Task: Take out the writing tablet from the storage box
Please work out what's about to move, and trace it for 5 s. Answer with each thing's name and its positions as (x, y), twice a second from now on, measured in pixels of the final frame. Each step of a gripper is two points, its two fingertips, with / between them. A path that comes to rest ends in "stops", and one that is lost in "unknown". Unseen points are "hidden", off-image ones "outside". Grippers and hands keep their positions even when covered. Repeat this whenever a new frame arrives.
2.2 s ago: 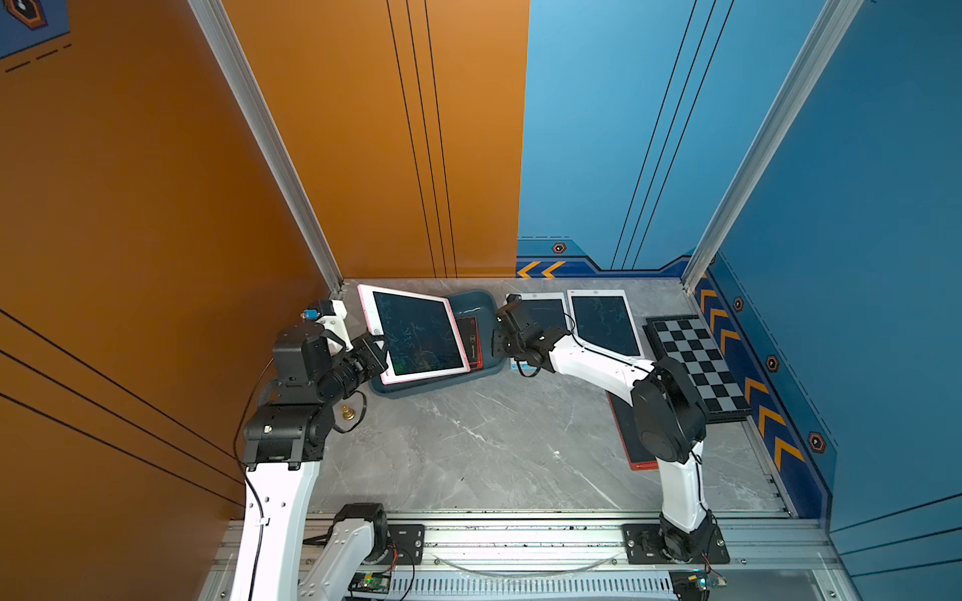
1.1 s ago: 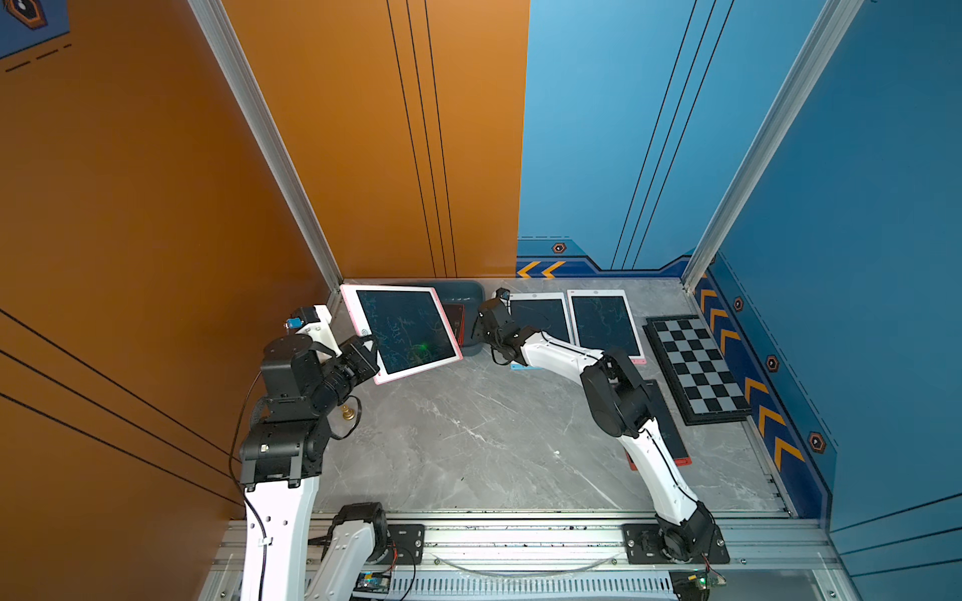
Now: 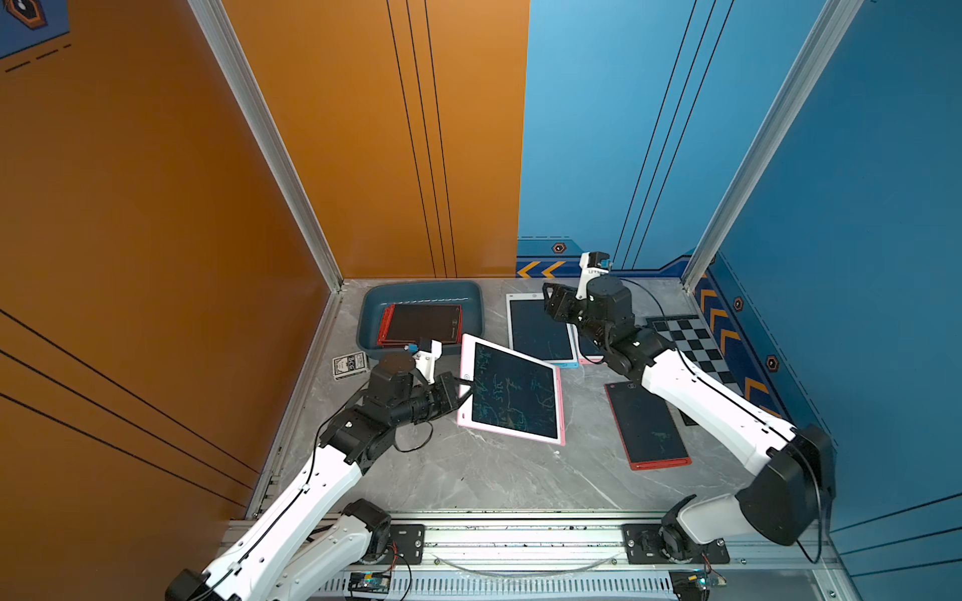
white and pink writing tablet: (513, 391) (522, 378) (534, 397) (544, 416) (551, 427) (558, 428) (561, 432) stops
robot's left gripper: (474, 385)/(475, 384) (488, 371)/(489, 371) (509, 403)/(510, 402) (510, 387)/(511, 387) (513, 407)/(514, 406) (516, 421)/(517, 420) (498, 446)/(508, 439) (483, 433)/(503, 421) (408, 355)/(438, 339) (386, 338)/(417, 324) (383, 332)/(412, 320)
robot's right gripper: (544, 286)/(568, 290) (587, 333)/(616, 335) (611, 357)/(639, 362) (601, 370)/(628, 373) (597, 373)/(624, 375) (595, 375)/(621, 378) (594, 375)/(620, 378) (585, 374)/(611, 377) (513, 333)/(538, 332) (470, 335)/(492, 333) (475, 333)/(495, 330)

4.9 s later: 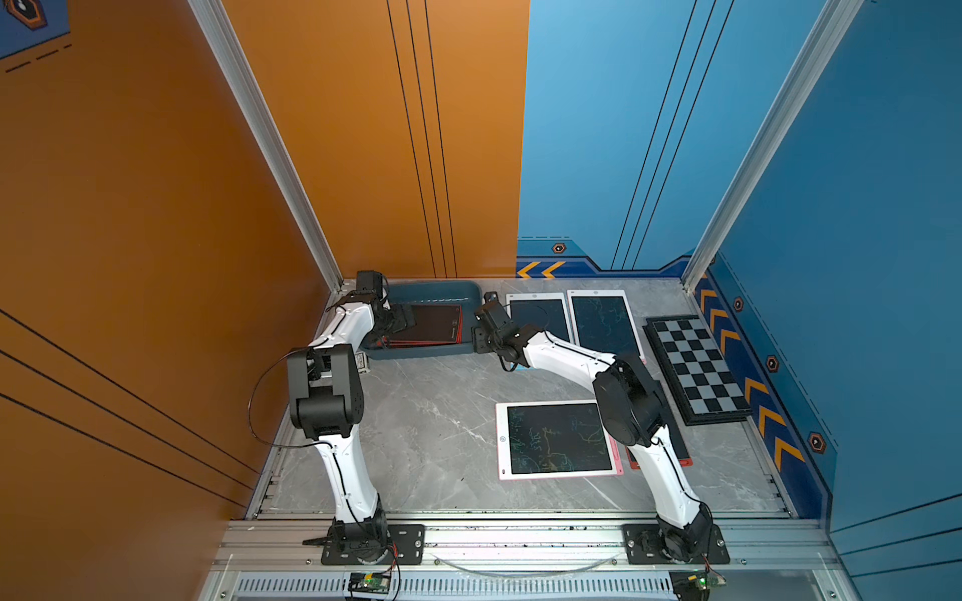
red writing tablet: (422, 323) (422, 323) (430, 320) (437, 319) (437, 319) (439, 319) (448, 312) (458, 301) stops
robot's left gripper: (383, 333)/(413, 321) (381, 330)/(411, 322) (393, 331)/(423, 324) (410, 324)/(439, 319) (392, 320)/(423, 315) (405, 330)/(433, 324) (417, 322)/(445, 313) (447, 296)/(465, 283) (443, 303)/(454, 296) (435, 305)/(445, 300) (435, 302)/(436, 302)

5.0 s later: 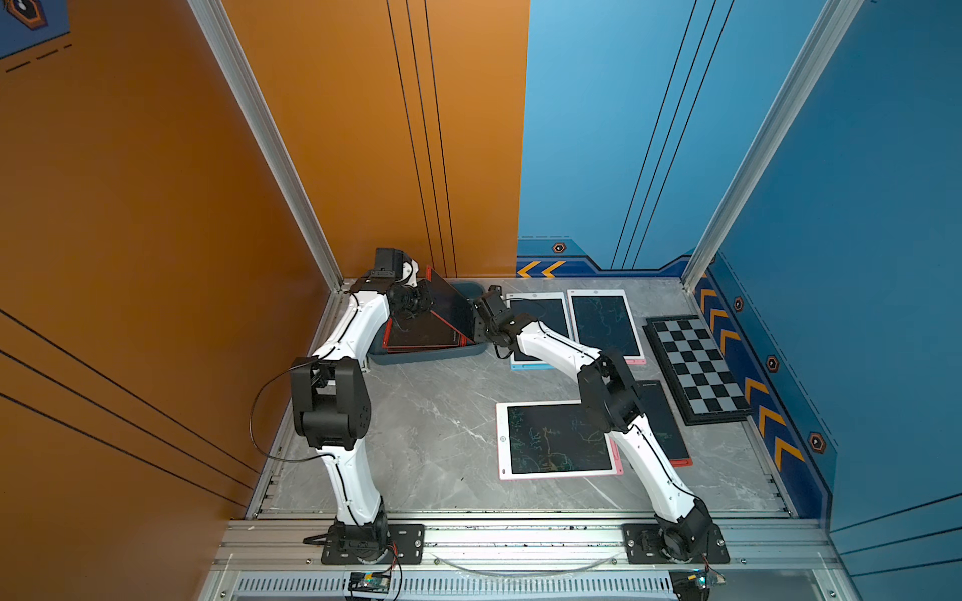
red writing tablet: (451, 302) (434, 284) (442, 285) (455, 287) (463, 290) (469, 299) (440, 352) (419, 401) (430, 427) (438, 445) (439, 449)
robot's left gripper: (435, 302)/(436, 302) (416, 288)/(417, 288) (415, 292)/(416, 291) (423, 297)/(424, 296) (425, 296)/(426, 295) (405, 302)/(425, 287) (374, 316)/(407, 302) (383, 322)/(418, 312) (387, 324)/(423, 315) stops
robot's right gripper: (481, 327)/(488, 328) (476, 318)/(492, 319) (486, 293)/(498, 293) (490, 297)/(490, 297) (499, 299)/(499, 299) (504, 307)/(504, 307) (491, 326)/(491, 327) (453, 398)/(453, 399) (465, 430)/(465, 430) (471, 444)/(474, 446) (473, 446)/(475, 448)

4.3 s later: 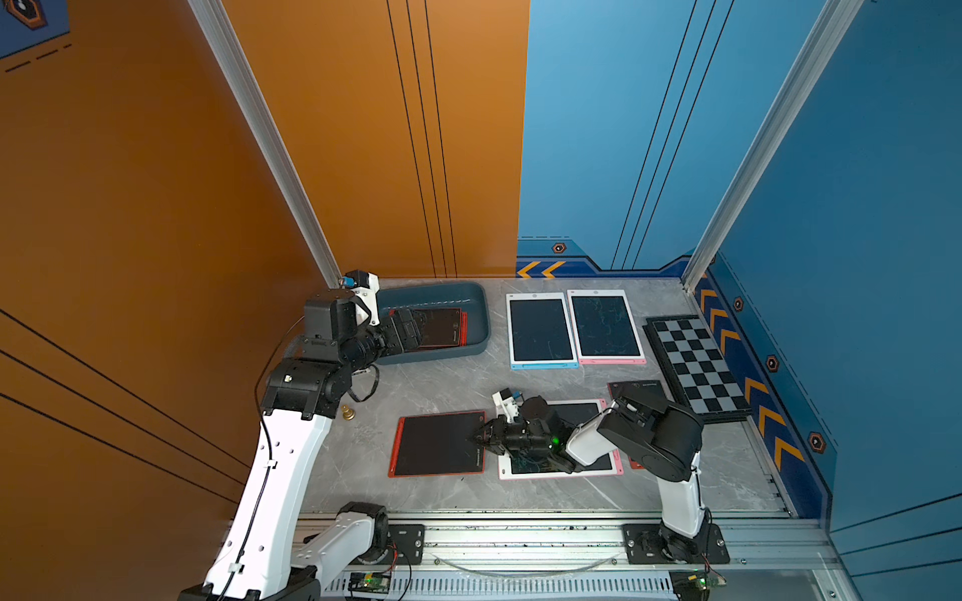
red writing tablet: (422, 329) (422, 329) (422, 329) (422, 329) (422, 329) (422, 329) (422, 329) (422, 329) (427, 328) (438, 321) (447, 316)
robot's left gripper: (387, 326)/(424, 317) (386, 327)/(424, 318) (386, 329)/(423, 320) (387, 329)/(424, 320) (389, 330)/(427, 320) (389, 329)/(424, 319) (386, 331)/(418, 323) (376, 332)/(406, 324) (390, 334)/(419, 324) (407, 318)/(434, 306) (416, 308)/(443, 296)
robot's right gripper: (469, 437)/(471, 439) (474, 446)/(476, 448) (475, 452)/(482, 456) (478, 448)/(491, 451) (479, 405)/(494, 404) (484, 329)/(500, 330) (480, 332)/(496, 332) (480, 333)/(493, 332) (481, 332)/(487, 332) stops

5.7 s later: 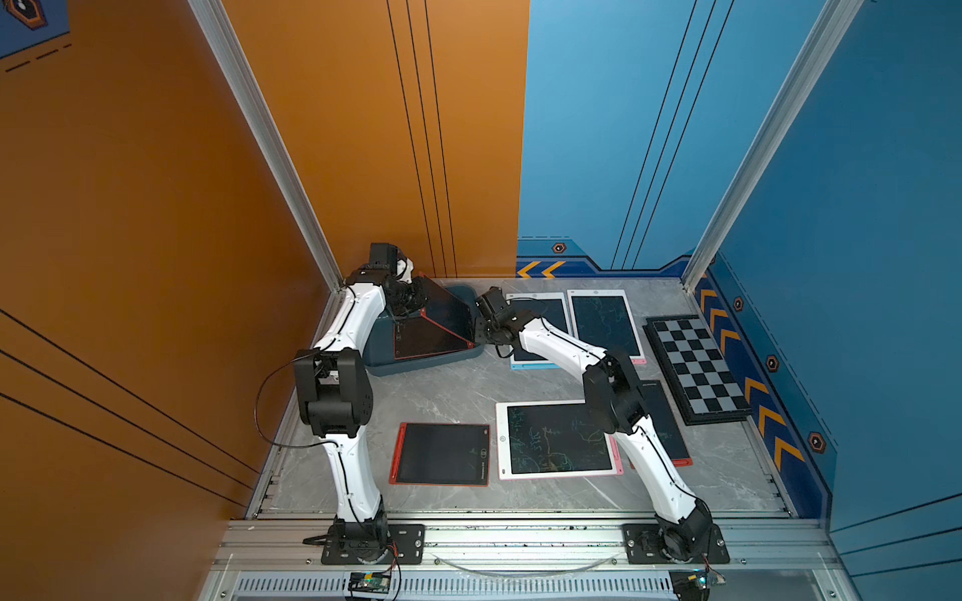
teal storage box: (422, 328) (425, 321) (428, 311) (431, 299) stops
red writing tablet: (446, 311) (417, 296) (412, 306) (419, 328) (429, 343) (441, 321) (456, 312) (471, 304) (480, 288) (486, 278) (485, 272)
red writing tablet: (434, 335) (434, 327) (437, 317) (441, 306) stops
robot's left gripper: (429, 301)/(430, 301) (413, 292)/(414, 291) (373, 308)/(374, 307) (383, 324)/(384, 323) (410, 343)/(410, 342) (416, 319)/(416, 318) (432, 309)/(432, 308) (441, 299)/(441, 298) (444, 284)/(449, 277) (422, 278)/(442, 261) (435, 301)/(456, 282)
robot's right gripper: (481, 332)/(484, 333) (484, 327)/(486, 327) (488, 313)/(490, 314) (490, 302)/(492, 303) (484, 298)/(497, 304) (502, 275)/(515, 280) (498, 319)/(504, 323) (510, 306)/(510, 308) (517, 302)/(517, 303) (526, 292)/(526, 292) (518, 288)/(518, 289)

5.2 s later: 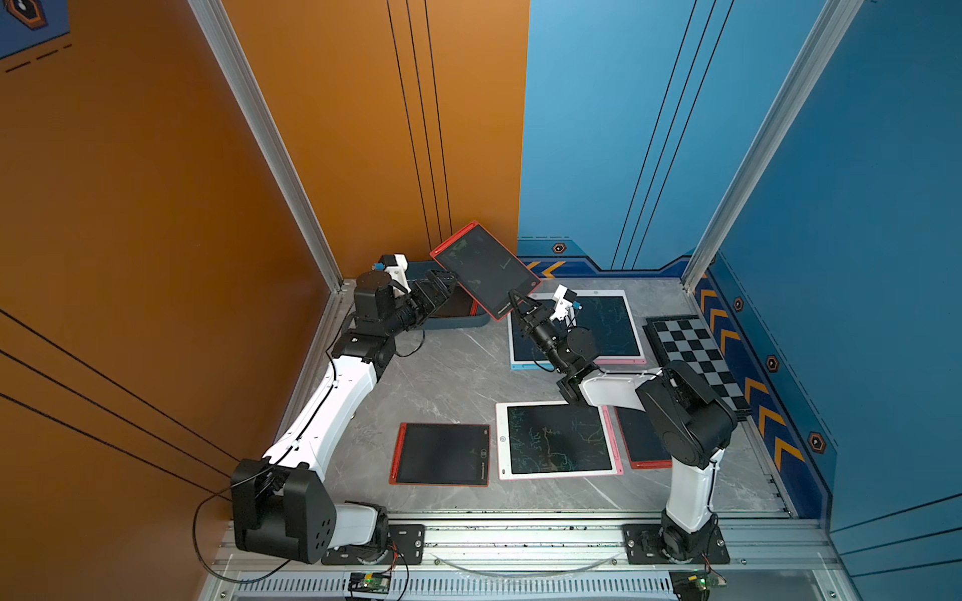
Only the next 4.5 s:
red writing tablet: (484, 270) (481, 273) (482, 270) (482, 267) (469, 267) (466, 284) (477, 320) (483, 357) (477, 372) (469, 375)
robot's left gripper: (438, 294)/(457, 274) (453, 287)/(466, 268) (464, 283)/(469, 276) (468, 277)/(468, 276) (459, 274)/(459, 274) (451, 286)/(452, 286) (458, 320)/(459, 319) (468, 356)/(469, 355) (460, 372)/(461, 371) (449, 371)/(450, 370)
robot's right gripper: (511, 292)/(511, 292) (504, 297)/(504, 297) (505, 294)/(505, 294) (505, 291)/(504, 292) (517, 295)/(515, 304) (557, 293)/(567, 310) (588, 302)/(616, 321) (600, 321)/(628, 340) (602, 330)/(631, 348) (599, 331)/(626, 349)

